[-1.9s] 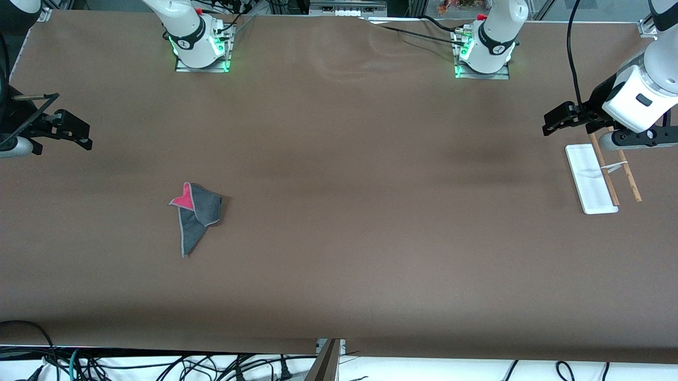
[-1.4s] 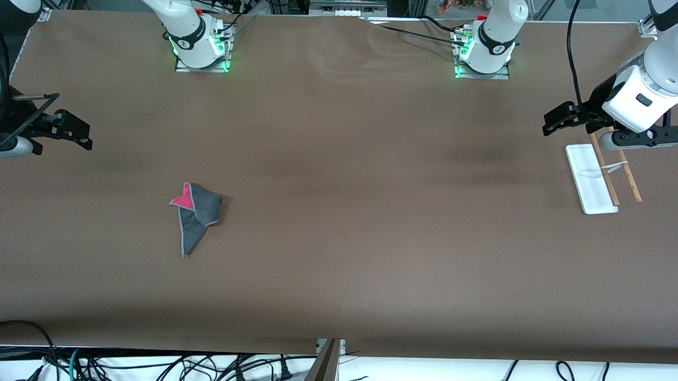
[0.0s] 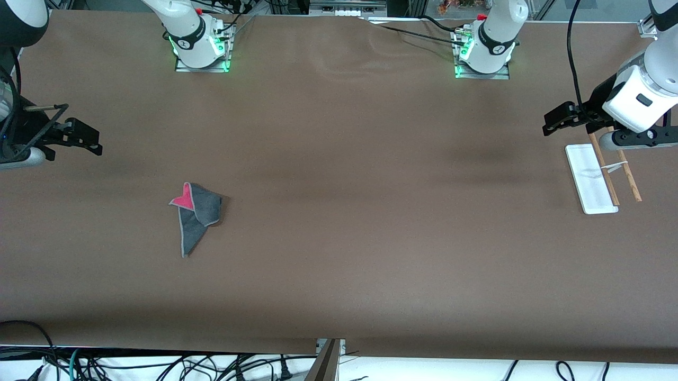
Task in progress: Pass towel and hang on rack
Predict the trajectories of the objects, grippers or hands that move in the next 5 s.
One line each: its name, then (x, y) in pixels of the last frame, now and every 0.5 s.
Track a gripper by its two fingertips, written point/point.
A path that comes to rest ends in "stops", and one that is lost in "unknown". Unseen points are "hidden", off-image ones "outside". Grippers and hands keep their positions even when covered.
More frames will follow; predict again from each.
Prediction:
grey and pink towel: (197, 215) (197, 215) (197, 215) (197, 215) (197, 215) (197, 215) (197, 214) (196, 220) (197, 231) (228, 222) (296, 206)
robot's right gripper: (55, 156)/(99, 152) (86, 177)/(125, 172) (142, 210)/(175, 203) (168, 225)/(197, 216) (181, 226)/(208, 216) (187, 225)/(212, 217) (199, 222)/(206, 220) (193, 231)/(195, 230) (171, 226)/(173, 225) (201, 216)/(202, 216) (283, 197)/(284, 197)

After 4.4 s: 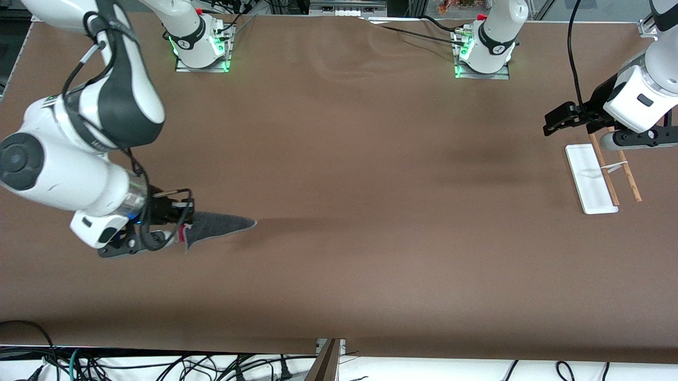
grey and pink towel: (213, 226) (272, 210) (356, 194) (406, 171) (383, 184) (390, 179) stops
robot's left gripper: (546, 131)/(585, 129) (550, 138)/(588, 134) (546, 153)/(582, 155) (518, 160)/(546, 173) (463, 177)/(483, 197) (414, 165)/(432, 191) (411, 162)/(427, 188) (406, 158)/(420, 185) (406, 158)/(421, 185) (407, 170)/(413, 181) (412, 177)/(412, 178)
robot's right gripper: (186, 221)/(187, 221) (260, 203)/(261, 203) (357, 173)/(358, 173) (400, 158)/(401, 158) stops

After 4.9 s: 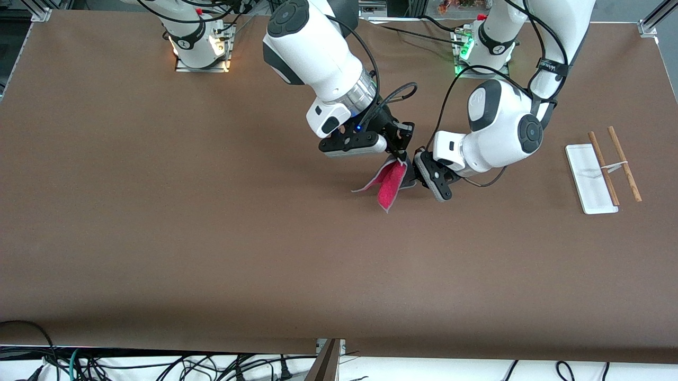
grey and pink towel: (390, 182) (393, 190) (441, 190) (522, 182) (590, 174) (617, 169) (615, 171) (610, 175) (605, 177) stops
robot's left gripper: (411, 177)/(411, 177) (422, 180)/(423, 181) (466, 174)/(466, 175) (549, 161)/(549, 161) (622, 151)/(622, 152) (650, 150)/(651, 151) (642, 152)/(642, 153) (641, 155)/(643, 159) (644, 149)/(652, 166) (673, 148)/outside (676, 154)/outside
robot's right gripper: (402, 159)/(403, 159) (396, 159)/(409, 158) (359, 171)/(397, 168) (278, 203)/(318, 198) (158, 231)/(203, 226) (47, 211)/(96, 208) (36, 172)/(83, 171) (52, 148)/(96, 146) (43, 140)/(86, 140) stops

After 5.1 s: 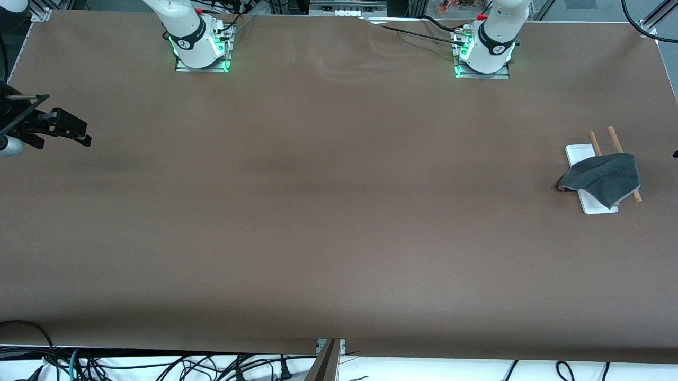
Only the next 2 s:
robot's left gripper: (675, 156)/outside (647, 166)/(670, 190) (570, 161)/(604, 174) (559, 134)/(595, 137) (576, 130)/(613, 130)

